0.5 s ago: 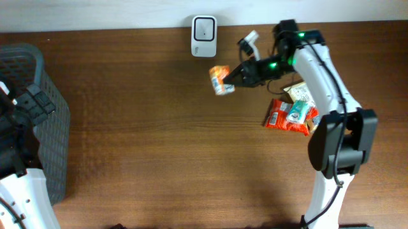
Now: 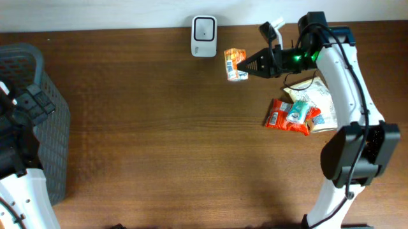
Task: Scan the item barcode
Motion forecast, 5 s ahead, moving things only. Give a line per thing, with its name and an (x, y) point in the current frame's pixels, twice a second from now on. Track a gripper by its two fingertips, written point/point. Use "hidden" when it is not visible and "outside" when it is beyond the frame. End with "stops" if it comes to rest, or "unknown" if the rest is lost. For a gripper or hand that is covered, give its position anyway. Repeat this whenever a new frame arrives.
small orange packet: (235, 65) (233, 50) (231, 35) hidden hidden hidden hidden hidden hidden (267, 96) (267, 96)
right gripper: (237, 66)/(238, 69) (235, 52)/(236, 54) (232, 37)/(234, 39) (207, 30)/(217, 27) (202, 35)/(213, 32) (201, 37)/(211, 34) (201, 37)/(212, 34) (229, 54)/(239, 50) (258, 85)/(273, 85) (267, 88)/(285, 84) (288, 74)/(296, 57)

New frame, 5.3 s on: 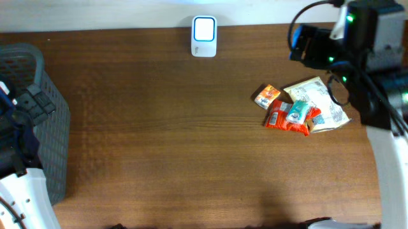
left gripper: outside outside outside outside outside outside (54, 114)/(98, 107) (75, 130)/(118, 127) (94, 143)/(134, 142) stops
right gripper: (293, 59)/(305, 40) (320, 95)/(346, 97) (324, 124)/(358, 136) (308, 132)/(341, 141) (303, 133)/(337, 140) stops

